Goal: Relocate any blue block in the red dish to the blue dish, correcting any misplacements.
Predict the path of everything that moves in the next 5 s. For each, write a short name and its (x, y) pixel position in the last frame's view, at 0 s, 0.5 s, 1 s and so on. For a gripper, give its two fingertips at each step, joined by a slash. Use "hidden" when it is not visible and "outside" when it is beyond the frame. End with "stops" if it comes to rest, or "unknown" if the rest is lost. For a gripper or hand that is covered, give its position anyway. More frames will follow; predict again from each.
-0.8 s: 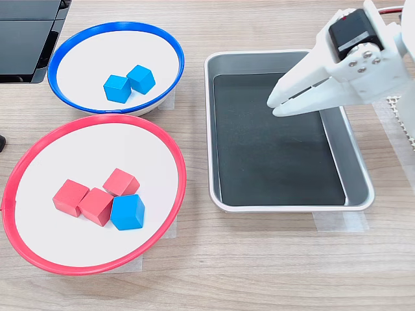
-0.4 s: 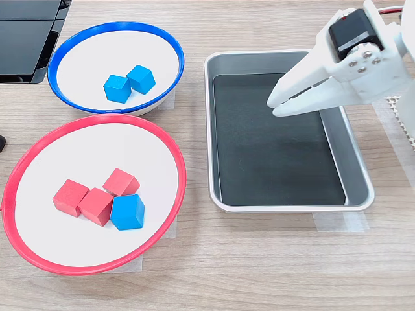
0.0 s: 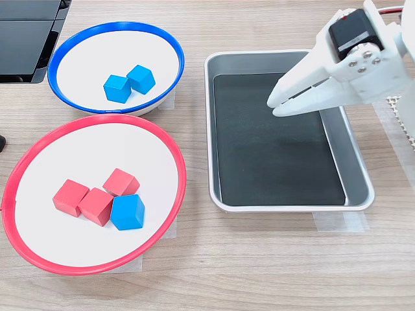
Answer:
blue block: (128, 212) (128, 212) (128, 212) (128, 212) (128, 212) (128, 212) (128, 212) (128, 212) (127, 212) (123, 218) (119, 73)
red block: (121, 184) (121, 184) (121, 184) (121, 184) (121, 184) (121, 184) (121, 184) (121, 184) (115, 184) stops
white robot gripper: (269, 105)/(274, 113) (269, 105)/(274, 113) (269, 108)/(274, 115) (222, 121)/(230, 124) (174, 135)/(186, 133) (126, 148)/(141, 141) (131, 219)/(150, 196) (126, 242)/(145, 206) (121, 236)/(138, 204) (112, 241)/(134, 209) (85, 70)/(145, 77)

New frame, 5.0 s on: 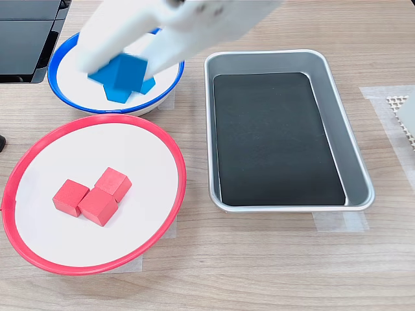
blue block: (119, 73) hidden (147, 10) (124, 17) (114, 49) (107, 71) (106, 74) stops
white robot gripper: (85, 70)/(145, 77) outside (132, 3)/(158, 23) (108, 9)/(135, 30) (111, 31)/(141, 49) (112, 45)/(145, 60) outside (245, 72)/(250, 83) (255, 85)/(260, 95) (265, 98)/(270, 107) (271, 106)/(276, 115)

